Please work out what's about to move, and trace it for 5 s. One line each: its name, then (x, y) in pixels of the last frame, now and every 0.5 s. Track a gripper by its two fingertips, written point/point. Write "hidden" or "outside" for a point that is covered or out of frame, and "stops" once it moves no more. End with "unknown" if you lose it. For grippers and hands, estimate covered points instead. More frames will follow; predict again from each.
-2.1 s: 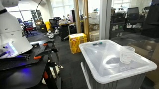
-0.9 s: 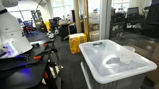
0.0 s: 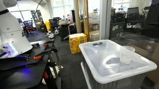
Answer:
gripper: outside outside outside (112, 0)/(104, 2) (107, 6)/(100, 6) (106, 7)/(99, 7) (106, 11)/(99, 10) (102, 18)/(97, 17) (102, 24)/(97, 22) (103, 28)/(98, 26) (103, 32)/(98, 29)

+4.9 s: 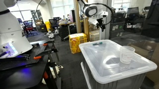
gripper: (103, 31)/(98, 28) (101, 34)/(97, 30) (100, 35)/(96, 32) (100, 36)/(96, 33) (99, 38)/(96, 35) (99, 40)/(96, 37) (99, 42)/(96, 38) (98, 43)/(95, 39) (98, 44)/(96, 41) (98, 45)/(97, 43) (99, 44)/(98, 43)

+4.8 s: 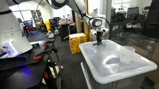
marker with green cap: (97, 44) (98, 43) (100, 41) (101, 39) (101, 38) (100, 38) (101, 38) (103, 38) (104, 38) (106, 37) (108, 34)
gripper: (99, 44)/(98, 43) (99, 44)/(98, 43) (101, 42)/(100, 41) (102, 39)/(102, 38) (101, 38)/(101, 38) (101, 38)/(101, 38) (101, 39)/(102, 38) (103, 38)/(104, 38) (104, 38)/(105, 38) (106, 38)/(106, 38) (108, 35)/(109, 35)

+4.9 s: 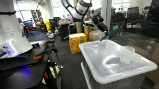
marker with green cap: (108, 35) (110, 32) (115, 31) (122, 31) (129, 31) (132, 33) (134, 33) (135, 33) (129, 44) (123, 54) (123, 54)
gripper: (108, 35)/(109, 35) (110, 32)/(111, 32) (115, 31)/(116, 31) (125, 30)/(125, 30) (132, 30)/(132, 30) (134, 32)/(134, 32) (136, 32)/(136, 32) (138, 32)/(137, 32) (138, 31)/(136, 32) (136, 30)/(134, 31) (134, 29)/(132, 30)

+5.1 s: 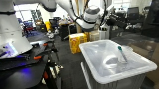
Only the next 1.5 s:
gripper: (133, 29)/(131, 30) (129, 27)/(127, 28) (124, 25)/(121, 25) (122, 22)/(117, 22)

